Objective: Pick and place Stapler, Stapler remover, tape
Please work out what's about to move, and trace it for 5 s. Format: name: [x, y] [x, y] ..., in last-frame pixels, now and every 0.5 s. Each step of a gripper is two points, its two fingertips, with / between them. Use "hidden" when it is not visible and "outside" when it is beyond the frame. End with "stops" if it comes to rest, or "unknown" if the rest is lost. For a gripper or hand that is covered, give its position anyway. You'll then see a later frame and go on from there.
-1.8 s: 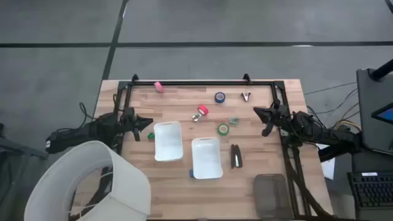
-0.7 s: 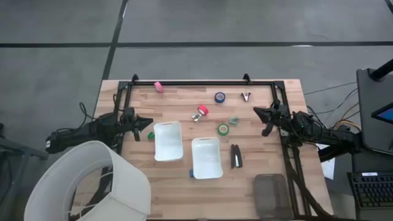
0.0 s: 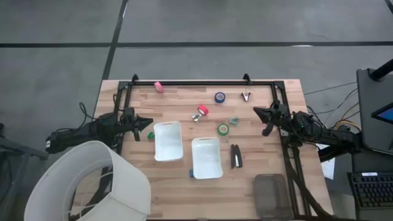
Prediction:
green tape roll: [223, 129] [223, 129] [223, 129] [223, 129] [223, 129] [223, 129] [228, 132] [242, 145] [259, 169] [266, 181] [267, 188]
robot's right gripper: [253, 109]/[253, 109] [256, 104]/[256, 104] [241, 122]/[241, 122] [226, 130]/[227, 125] [223, 125]/[225, 120] [223, 127]/[225, 123] [225, 125]/[225, 124] [238, 137]/[238, 135] [259, 166]/[259, 164] [267, 179]/[267, 178] [266, 184]/[266, 182]

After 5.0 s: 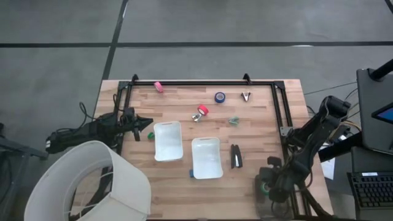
robot's right gripper: [266, 184]/[266, 182] [266, 186]/[266, 184] [267, 186]/[267, 184] [267, 187]/[267, 183] [265, 192]/[265, 186] [245, 175]/[244, 170] [229, 147]/[228, 143] [224, 113]/[224, 108] [219, 104]/[220, 97] stops

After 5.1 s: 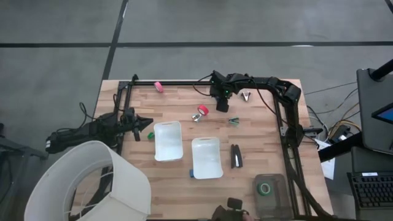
blue tape roll: [220, 97] hidden hidden [251, 132] [266, 177] hidden hidden hidden hidden hidden [268, 206]
robot's right gripper: [219, 102]/[220, 97] [222, 102]/[222, 101] [232, 105]/[232, 104] [252, 137]/[252, 136] [270, 182]/[270, 180] [272, 213]/[272, 211] [271, 214]/[271, 212] [271, 212]/[271, 211] [270, 212]/[270, 208] [269, 206]/[268, 199] [250, 184]/[249, 177]

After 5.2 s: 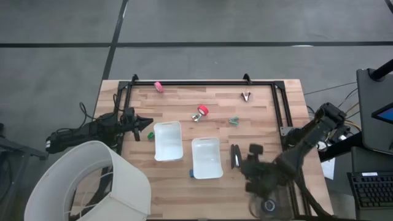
red tape roll: [203, 110] [203, 110] [203, 110] [203, 110] [203, 109] [205, 109] [218, 115] [241, 136] [261, 169] [268, 186] [269, 188]
robot's right gripper: [239, 169]/[240, 162] [217, 128]/[218, 123] [207, 110]/[209, 105] [201, 112]/[204, 104] [202, 113]/[205, 107] [203, 111]/[204, 108] [217, 113]/[218, 110] [249, 136]/[250, 133] [270, 167]/[271, 163] [270, 189]/[271, 185] [271, 188]/[272, 183]

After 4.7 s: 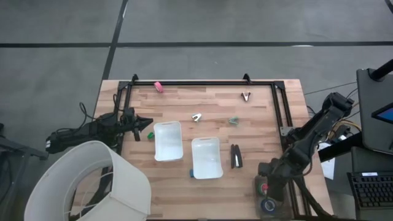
green staple remover: [233, 121] [233, 121] [233, 121] [233, 121] [233, 121] [233, 121] [233, 121] hidden hidden hidden [220, 139]
robot's right gripper: [270, 191]/[271, 187] [273, 184]/[276, 178] [277, 186]/[280, 179] [262, 177]/[263, 169] [244, 144]/[245, 137] [234, 118]/[237, 111] [234, 125]/[236, 119] [235, 124]/[236, 119] [235, 123]/[235, 121] [234, 125]/[234, 125] [229, 135]/[229, 135]

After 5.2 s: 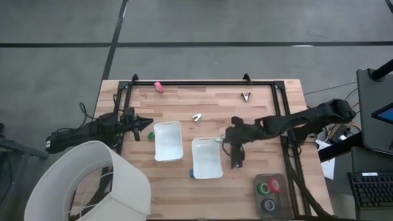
green staple remover: [220, 139] [215, 149] [209, 159] stops
robot's right gripper: [224, 142]/[224, 142] [212, 155]/[212, 154] [210, 159]/[210, 159] [210, 159]/[210, 157] [215, 143]/[215, 138] [232, 100]/[235, 96] [239, 92]/[243, 90] [244, 95]/[247, 94] [250, 92]/[253, 91] stops

